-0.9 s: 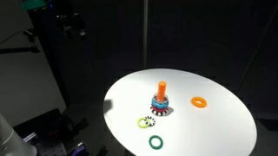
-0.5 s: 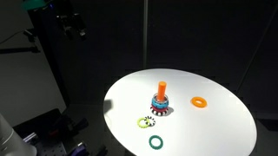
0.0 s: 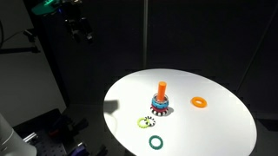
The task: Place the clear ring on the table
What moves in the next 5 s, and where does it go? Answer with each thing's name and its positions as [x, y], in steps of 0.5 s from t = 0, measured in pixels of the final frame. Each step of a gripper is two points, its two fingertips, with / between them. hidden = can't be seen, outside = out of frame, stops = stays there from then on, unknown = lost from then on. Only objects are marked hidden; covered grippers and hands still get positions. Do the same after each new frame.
gripper: [90, 45]/[80, 44] [106, 53]/[97, 51] [120, 65]/[112, 61] [134, 75]/[127, 70] [145, 84]/[138, 77] [145, 85]/[138, 78] [149, 89]/[142, 81] [154, 97]/[148, 87] [158, 99]/[153, 90] [160, 101]/[155, 92] [161, 102]/[155, 92]

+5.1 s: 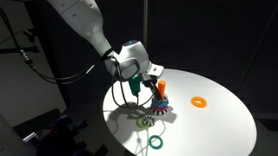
clear ring: [160, 97] [161, 98] [162, 98] [165, 92] [166, 81] [160, 77] [153, 81] [147, 90] [144, 98] [140, 105] [138, 111]
ring stacker with orange post: [160, 100] [160, 100] [162, 101] [163, 101] [165, 101] stops
gripper: [161, 102]/[155, 93] [161, 104]/[156, 95] [162, 104]/[157, 95] [165, 99]/[160, 90] [166, 87]/[161, 78] [161, 81]/[155, 73] [152, 87]/[147, 79] [147, 96]/[142, 88] [142, 107]/[137, 99] [141, 113]/[136, 104] [139, 114]/[133, 105]

